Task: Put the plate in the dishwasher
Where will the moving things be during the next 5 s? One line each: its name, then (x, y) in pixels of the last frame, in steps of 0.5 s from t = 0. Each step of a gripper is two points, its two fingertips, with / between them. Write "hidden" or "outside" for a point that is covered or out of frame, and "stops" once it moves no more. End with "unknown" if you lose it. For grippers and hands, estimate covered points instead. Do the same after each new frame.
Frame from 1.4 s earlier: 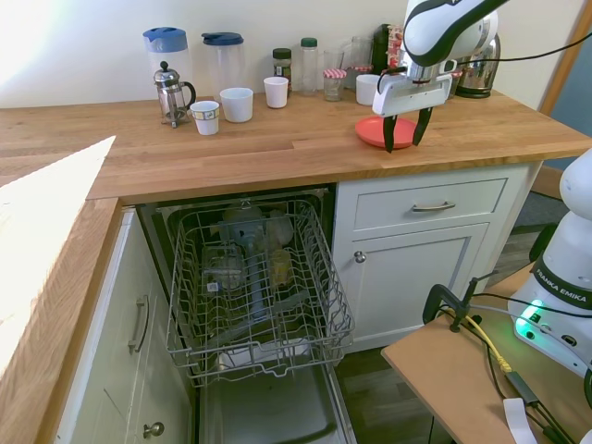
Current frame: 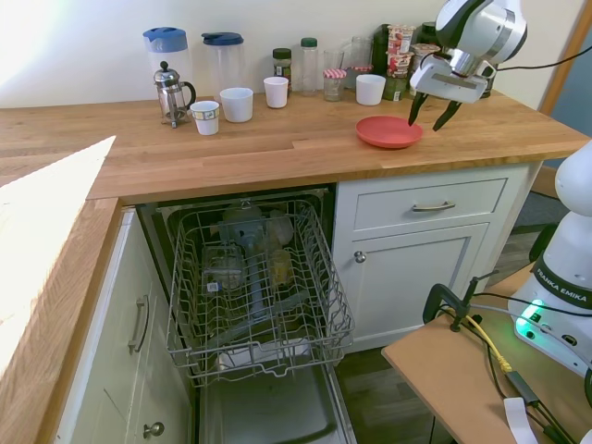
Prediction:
red plate: (389, 131) (389, 131) (388, 131) (372, 118) (354, 102) (313, 109) (245, 142) hidden (212, 247) (216, 257) (222, 269)
gripper: (435, 129)/(411, 124) (427, 133)/(405, 128) (419, 136)/(406, 132) (412, 134)/(407, 133) (392, 107)/(392, 107) (323, 49)/(323, 49) (257, 86)/(257, 86) (210, 171)/(210, 171) (178, 205)/(178, 205) (188, 219)/(188, 219) (198, 228)/(198, 228)

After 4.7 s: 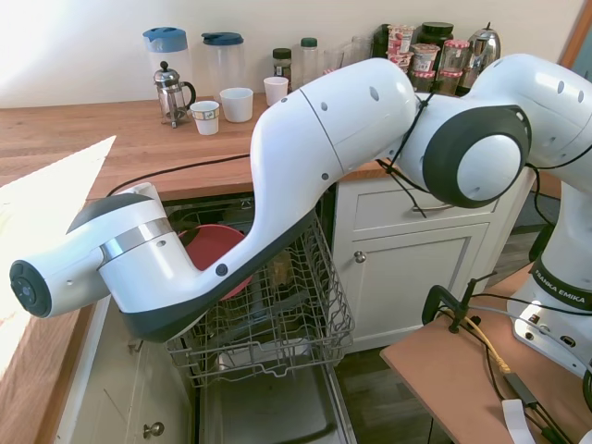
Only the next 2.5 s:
red plate: (217, 262) (225, 274) (234, 288) (241, 298) (236, 310) (233, 318)
gripper: (193, 222)/(193, 222) (202, 232)/(202, 232) (218, 246)/(218, 246) (240, 259)/(240, 259) (247, 254)/(247, 255) (242, 238)/(246, 250)

